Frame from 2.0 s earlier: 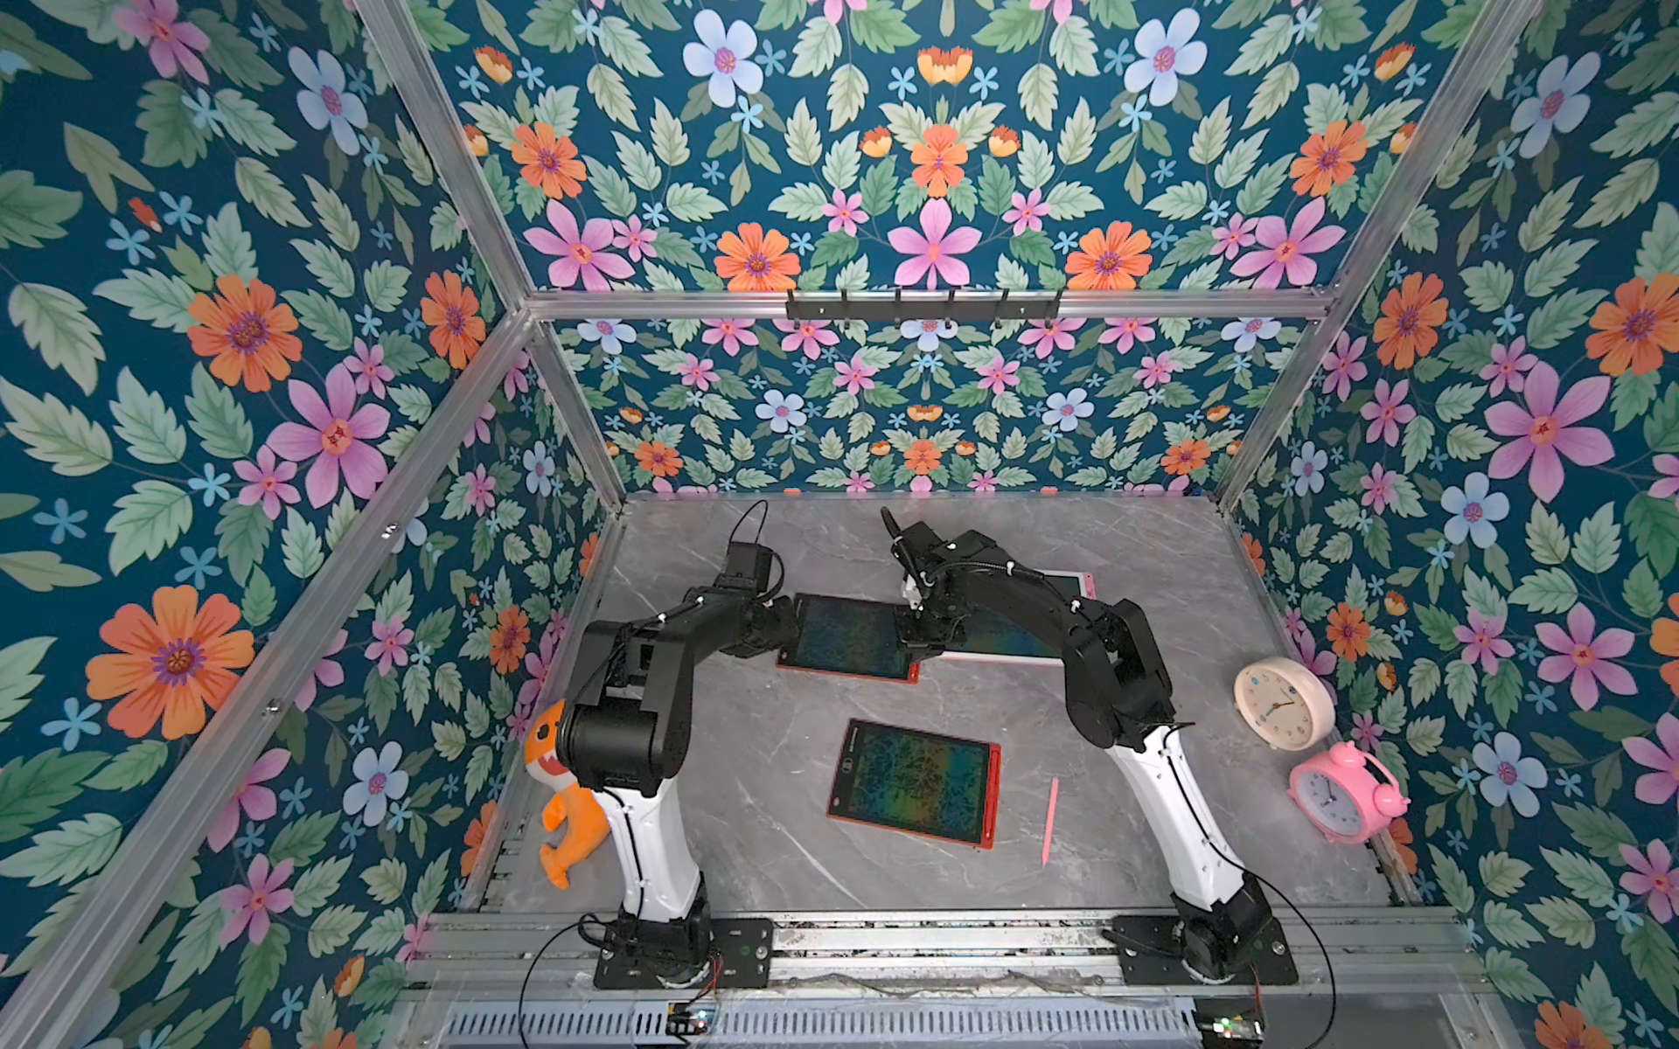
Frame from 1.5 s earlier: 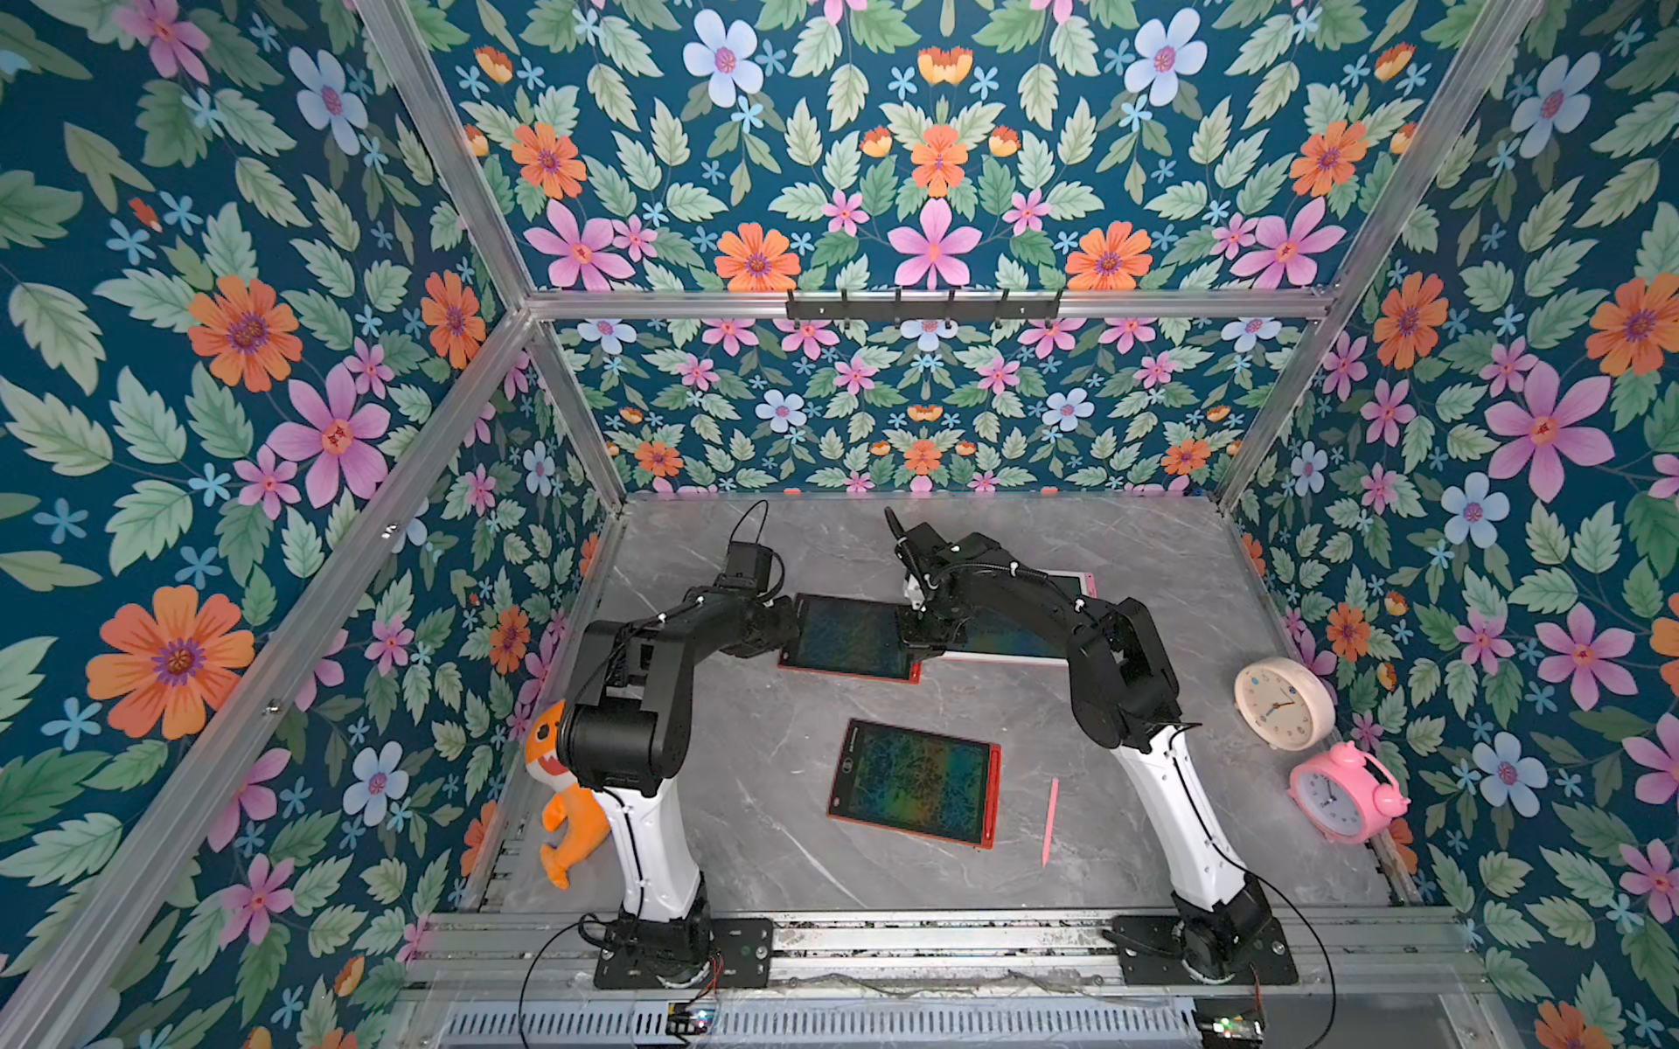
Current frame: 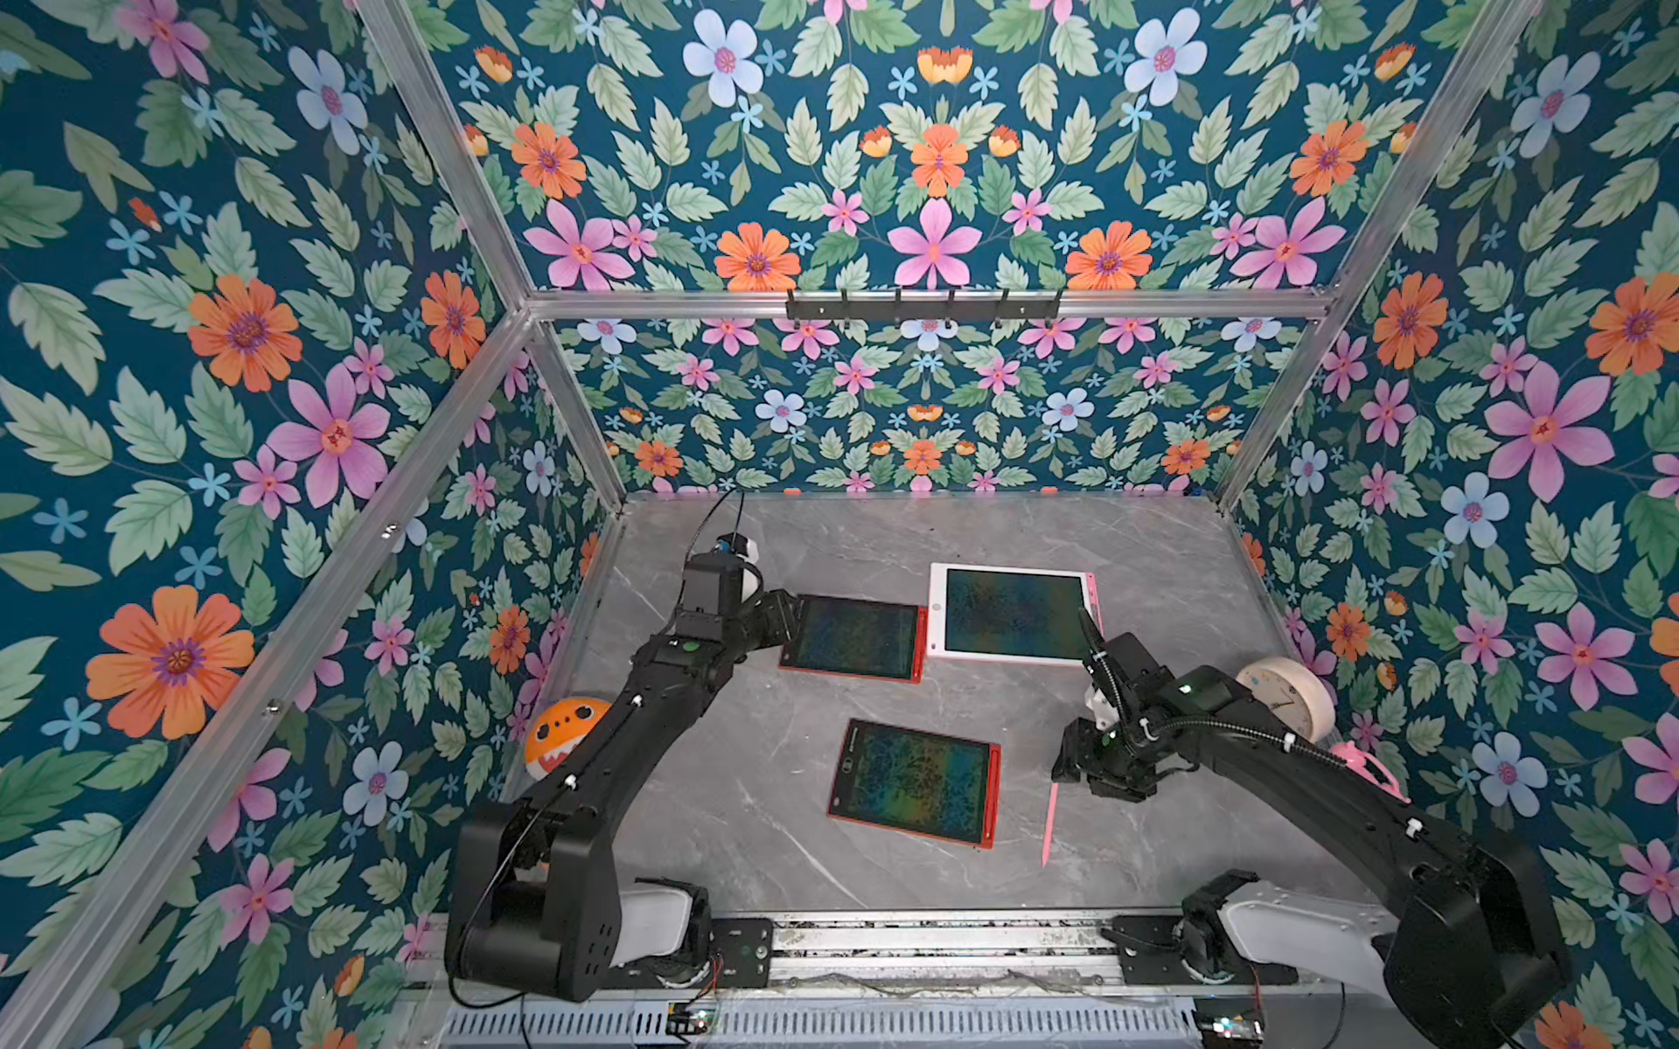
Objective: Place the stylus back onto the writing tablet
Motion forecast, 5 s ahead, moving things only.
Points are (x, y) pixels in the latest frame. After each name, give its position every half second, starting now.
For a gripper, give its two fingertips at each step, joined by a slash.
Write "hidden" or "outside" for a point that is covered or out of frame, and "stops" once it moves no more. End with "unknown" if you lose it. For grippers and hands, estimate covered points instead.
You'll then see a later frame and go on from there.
pink stylus: (1049, 821) (1049, 821) (1049, 821) (1055, 826) (1060, 816) (1065, 800) (1066, 800) (1068, 802) (1073, 787) (1092, 715) (1102, 656)
left gripper: (787, 624)/(790, 632) (776, 677)/(779, 684) (774, 687)/(777, 695) (774, 690)/(777, 698) (771, 690)/(774, 698) (771, 690)/(774, 698) (771, 690)/(774, 698) (771, 690)/(774, 698) (774, 685)/(776, 693) (804, 658)/(807, 665) (869, 617)/(874, 622)
right gripper: (1055, 776)/(1081, 784) (1050, 811)/(1072, 817) (1041, 806)/(1066, 811) (1047, 805)/(1062, 808) (1055, 797)/(1068, 800) (1062, 787)/(1076, 789) (1060, 790)/(1074, 793) (1060, 792)/(1076, 795) (1066, 776)/(1080, 779) (1089, 704)/(1100, 707) (1099, 645)/(1110, 648)

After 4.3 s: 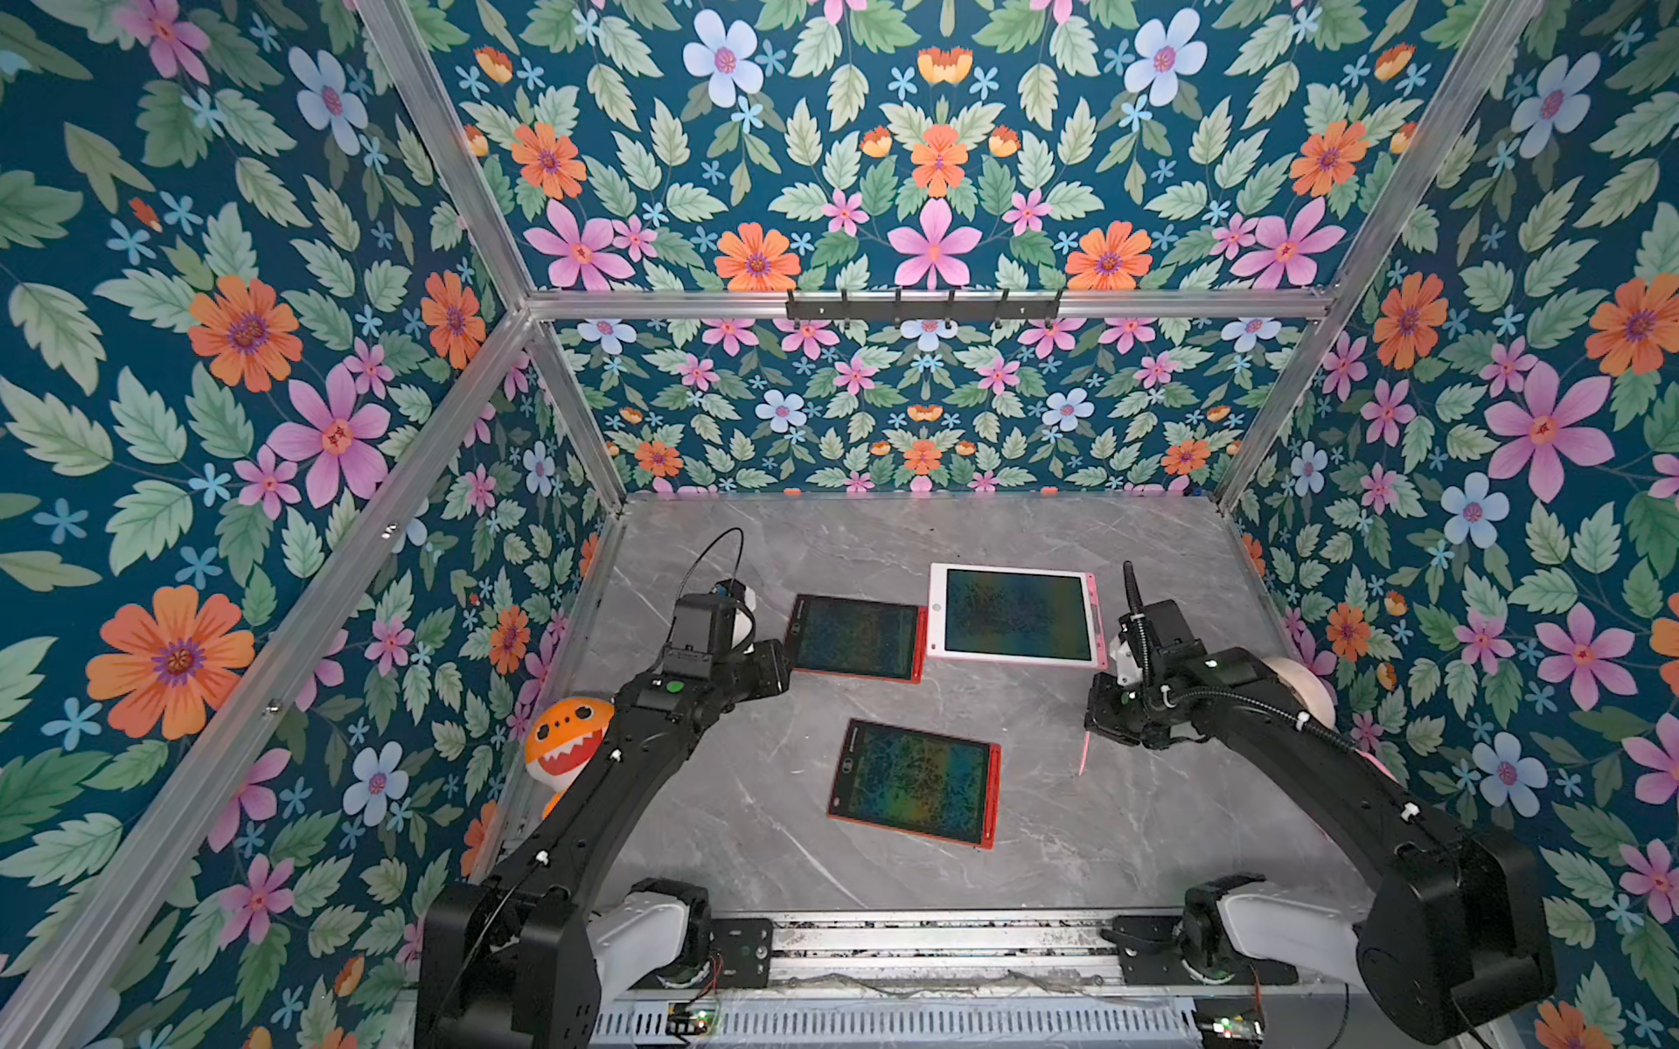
pink stylus: (1089, 734) (1099, 675) (1108, 626) (1109, 608) (1101, 612) stops
left gripper: (782, 671)/(784, 679) (847, 630)/(852, 637) (896, 603)/(901, 608) (918, 602)/(923, 608) (934, 612)/(939, 617) stops
right gripper: (1086, 724)/(1097, 726) (1096, 665)/(1106, 667) (1104, 615)/(1114, 617) (1103, 595)/(1114, 598) (1093, 602)/(1106, 604) (1090, 605)/(1103, 606) (1089, 603)/(1102, 606) (1089, 606)/(1102, 606) (1086, 603)/(1104, 606) (1089, 592)/(1108, 596) (1096, 582)/(1112, 587)

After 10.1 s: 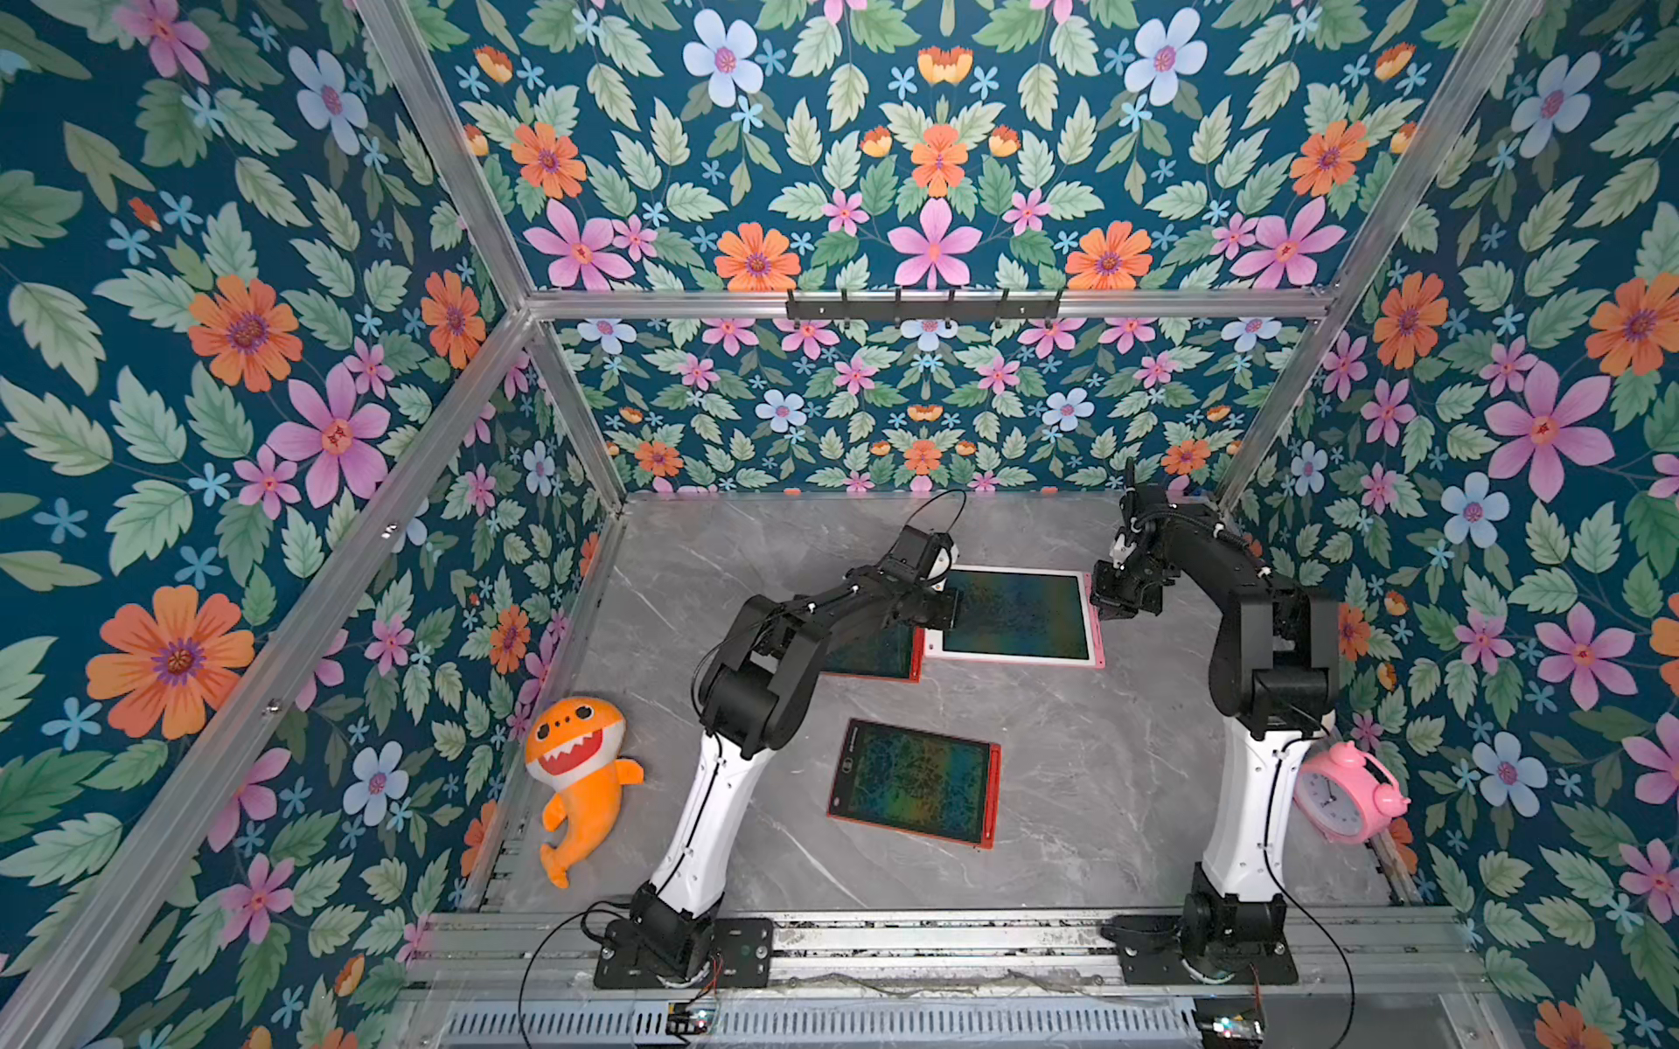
left gripper: (947, 616)/(952, 622) (947, 616)/(952, 622) (939, 622)/(944, 627) (925, 629)/(931, 635) (921, 632)/(926, 637) (914, 623)/(919, 628) (756, 615)/(834, 602) (639, 652)/(723, 625) (619, 664)/(699, 629) (638, 661)/(711, 632) (645, 650)/(727, 627)
right gripper: (1097, 614)/(1107, 616) (1091, 624)/(1102, 627) (1091, 624)/(1102, 627) (1095, 630)/(1106, 633) (1091, 637)/(1102, 640) (1101, 626)/(1111, 628) (1138, 661)/(1142, 634) (1132, 691)/(1140, 655) (1123, 685)/(1131, 645) stops

